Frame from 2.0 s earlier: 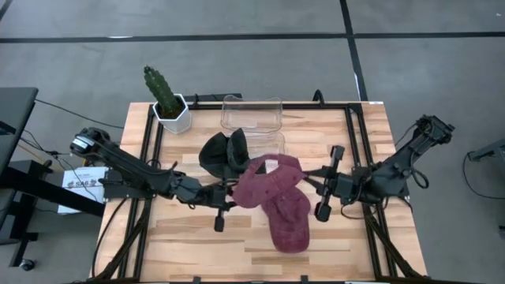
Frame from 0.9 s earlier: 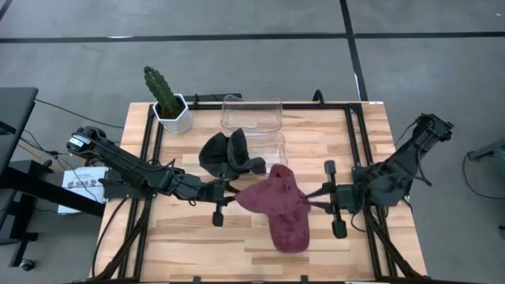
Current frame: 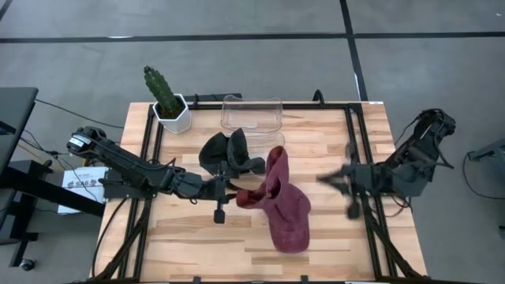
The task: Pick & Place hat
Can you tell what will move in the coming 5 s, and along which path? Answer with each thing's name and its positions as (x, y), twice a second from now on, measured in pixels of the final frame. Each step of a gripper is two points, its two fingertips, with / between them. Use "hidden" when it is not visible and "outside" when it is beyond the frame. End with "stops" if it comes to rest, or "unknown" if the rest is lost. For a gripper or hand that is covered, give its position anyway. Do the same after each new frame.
maroon baseball cap: (267, 183) (265, 179) (256, 181) (256, 188) (258, 189) (259, 190) (260, 183) (260, 185) (257, 191) stops
robot's left gripper: (248, 193)/(248, 194) (250, 195)/(250, 195) (246, 211)/(246, 211) (246, 209)/(246, 210) (247, 209)/(246, 209) (247, 205)/(247, 205) (249, 200)/(249, 200) (249, 201)/(248, 202) (249, 201)/(248, 202) (249, 200)/(249, 200) (248, 204)/(248, 204)
robot's right gripper: (315, 179)/(315, 179) (281, 140)/(281, 140) (279, 116)/(279, 116) (263, 150)/(263, 150) (269, 130)/(269, 130) (262, 121)/(262, 121) (269, 141)/(269, 141) (266, 100)/(266, 100) (244, 137)/(244, 137) (262, 135)/(262, 135) (263, 124)/(263, 124)

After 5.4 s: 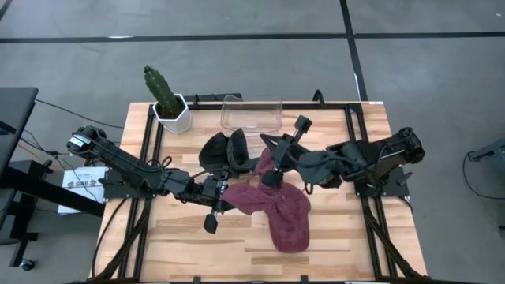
maroon baseball cap: (256, 189) (256, 191) (256, 189) (256, 189) (255, 187) (254, 185) (255, 186) (258, 195) (258, 200) stops
robot's left gripper: (248, 203)/(248, 204) (248, 204)/(248, 205) (248, 203)/(248, 204) (248, 203)/(248, 204) (248, 202)/(248, 203) (248, 202)/(248, 203) (248, 203)/(248, 204) (247, 208)/(247, 209) (244, 217)/(243, 218) stops
robot's right gripper: (261, 134)/(261, 134) (243, 171)/(243, 171) (261, 159)/(261, 159) (285, 214)/(284, 205) (279, 205)/(282, 189) (270, 189)/(272, 178) (265, 174)/(266, 171) (274, 160)/(274, 160) (271, 104)/(271, 104) (254, 125)/(254, 125) (248, 150)/(248, 150)

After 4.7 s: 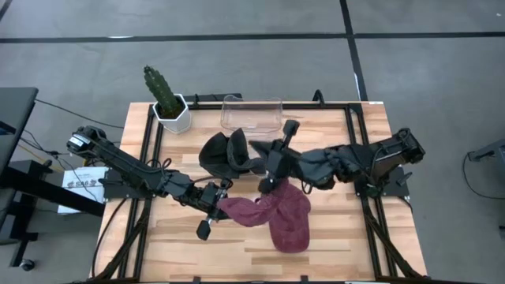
maroon baseball cap: (257, 203) (257, 202) (259, 197) (260, 198) (258, 194) (261, 182) (261, 194) (260, 219) (256, 228) stops
robot's left gripper: (244, 216)/(244, 217) (244, 215)/(244, 216) (246, 211)/(246, 211) (246, 212)/(246, 212) (247, 207)/(247, 208) (251, 194)/(251, 195) (248, 208)/(247, 209) (239, 226)/(239, 227) (236, 231)/(236, 232) (235, 233)/(235, 233) (234, 234)/(233, 235)
robot's right gripper: (249, 142)/(249, 142) (248, 151)/(248, 151) (246, 152)/(246, 152) (256, 113)/(256, 113) (238, 142)/(238, 142) (246, 157)/(246, 157) (248, 117)/(248, 117) (270, 142)/(270, 142) (285, 206)/(284, 198) (270, 215)/(268, 207) (278, 225)/(275, 217)

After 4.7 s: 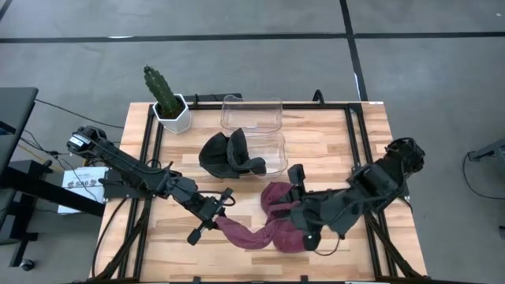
maroon baseball cap: (256, 229) (256, 230) (256, 230) (255, 230) (255, 227) (257, 211) (260, 194) (261, 170) (261, 144) (264, 118) (272, 99)
robot's left gripper: (235, 233)/(235, 234) (234, 234)/(234, 235) (234, 234)/(234, 235) (234, 234)/(234, 235) (235, 233)/(234, 234) (238, 229)/(236, 231) (248, 181)/(247, 191) (235, 170)/(234, 181) (234, 164)/(234, 174) (227, 154)/(230, 163) (201, 152)/(206, 160)
robot's right gripper: (272, 213)/(270, 205) (277, 230)/(274, 222) (275, 231)/(272, 223) (271, 241)/(266, 227) (269, 244)/(262, 228) (265, 234)/(264, 234) (262, 204)/(262, 204) (261, 160)/(261, 160) (269, 128)/(269, 128) (270, 105)/(270, 105) (276, 82)/(276, 82)

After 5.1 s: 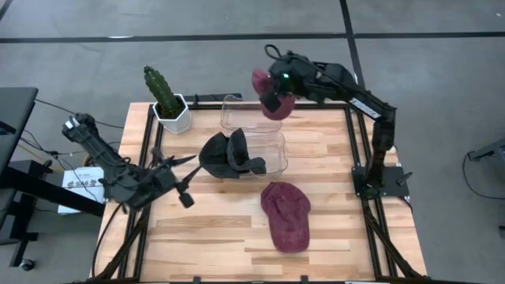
maroon baseball cap: (274, 95) (264, 106) (238, 110) (234, 111) (249, 110) (254, 110) (239, 111) (234, 111) (249, 111) (247, 110) (237, 110)
robot's left gripper: (198, 155)/(203, 164) (191, 167)/(195, 177) (191, 168)/(195, 178) stops
robot's right gripper: (273, 81)/(273, 81) (259, 90)/(259, 90) (236, 103)/(236, 103) (229, 118)/(229, 118) (240, 101)/(240, 101) (246, 99)/(246, 99) (226, 107)/(226, 107) (222, 107)/(222, 107) (247, 101)/(247, 101) (254, 97)/(254, 97) (229, 98)/(229, 98)

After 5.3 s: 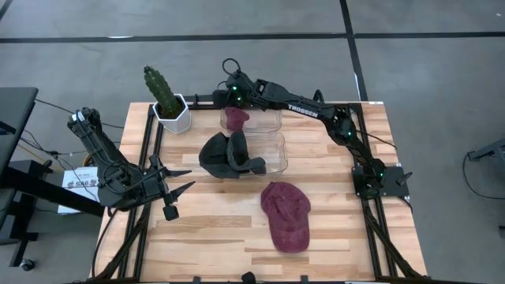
maroon baseball cap: (235, 110) (231, 110) (230, 110) (229, 111) (229, 111) (229, 111) (229, 110) (231, 109) (239, 111) (255, 116) (255, 115)
robot's right gripper: (225, 99)/(225, 99) (218, 105)/(218, 105) (214, 108)/(217, 107) (207, 112)/(213, 109) (209, 117)/(214, 113) (208, 121)/(214, 115) (214, 129)/(217, 120) (225, 126)/(227, 116) (221, 127)/(222, 117) (233, 101)/(235, 94) (287, 89)/(287, 89)

